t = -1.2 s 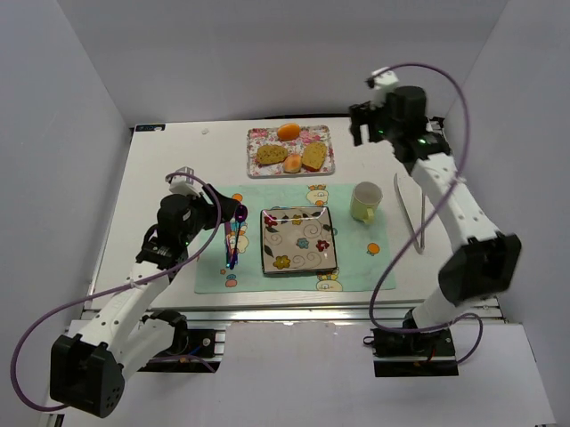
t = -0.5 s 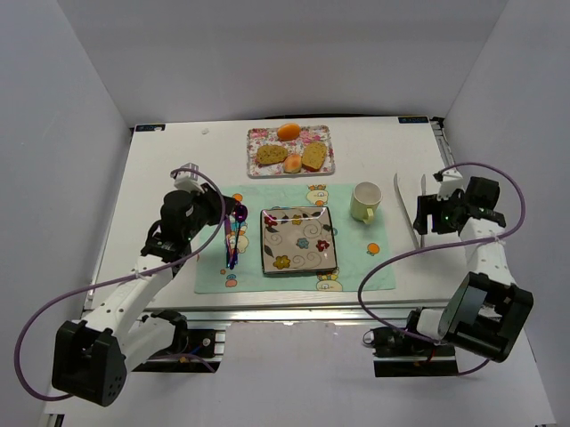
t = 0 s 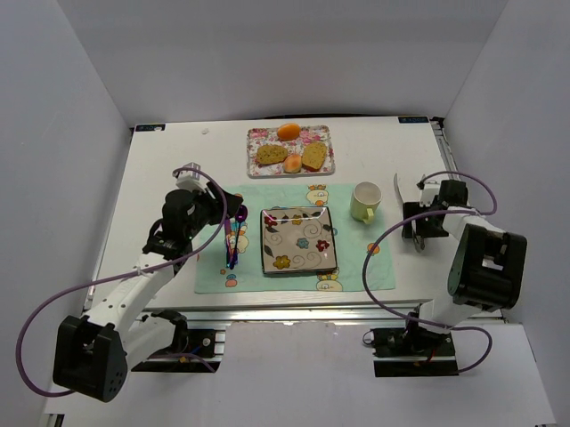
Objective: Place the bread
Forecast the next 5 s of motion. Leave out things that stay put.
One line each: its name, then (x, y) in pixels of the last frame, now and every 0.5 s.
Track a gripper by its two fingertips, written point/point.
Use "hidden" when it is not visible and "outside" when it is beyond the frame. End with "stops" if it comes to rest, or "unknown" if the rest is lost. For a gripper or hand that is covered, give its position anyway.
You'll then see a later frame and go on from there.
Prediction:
metal tongs: (413, 212) (401, 188) (375, 162) (337, 160) (337, 163) (340, 168) (341, 164) (335, 198) (328, 242) (347, 229) (416, 179)
bread slice: (313, 156) (313, 156) (313, 156) (314, 156) (314, 156) (314, 156) (313, 155) (302, 189) (289, 234) (290, 239) (290, 240)
robot's right gripper: (404, 234)/(426, 233) (407, 216)/(410, 216) (376, 150)/(383, 143) (342, 172)/(347, 163) (345, 174)/(350, 165) (348, 178)/(352, 169) (349, 173)/(351, 169) (355, 194)/(357, 189) (354, 248)/(355, 238) (351, 229)/(352, 224) (413, 195)/(418, 195)

